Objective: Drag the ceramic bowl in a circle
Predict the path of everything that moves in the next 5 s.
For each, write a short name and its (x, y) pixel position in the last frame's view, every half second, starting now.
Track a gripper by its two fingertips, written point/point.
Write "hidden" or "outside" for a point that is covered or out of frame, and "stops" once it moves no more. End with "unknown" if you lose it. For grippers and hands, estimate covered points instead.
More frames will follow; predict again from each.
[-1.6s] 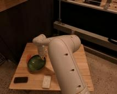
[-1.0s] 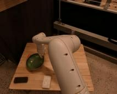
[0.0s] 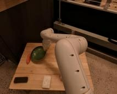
green ceramic bowl: (38, 54) (39, 56) (40, 57) (40, 59) (41, 60) (42, 62) (42, 63) (43, 65) (41, 65) (40, 66) (39, 66)
robot's right gripper: (45, 50)/(46, 50) (48, 49)/(48, 49) (51, 48)/(52, 48) (55, 50)/(56, 50) (57, 54)/(58, 53) (60, 57)/(61, 57) (54, 58)/(55, 58) (49, 60)/(50, 60) (48, 60)/(49, 59) (50, 59)/(50, 59) (50, 60)/(50, 60)

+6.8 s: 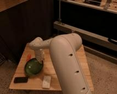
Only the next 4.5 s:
green ceramic bowl: (34, 67) (33, 66) (32, 64) (31, 63) (32, 61) (35, 57) (39, 54) (42, 53) (46, 55) (49, 57)
robot's right gripper: (41, 62)/(42, 62) (41, 60)/(42, 59) (40, 60)/(40, 60) (38, 58)/(39, 58) (39, 57)/(40, 57) (41, 54)/(42, 54) (45, 51)/(46, 51) (50, 51)/(51, 51) (52, 52)/(52, 52) (56, 56)/(57, 56)

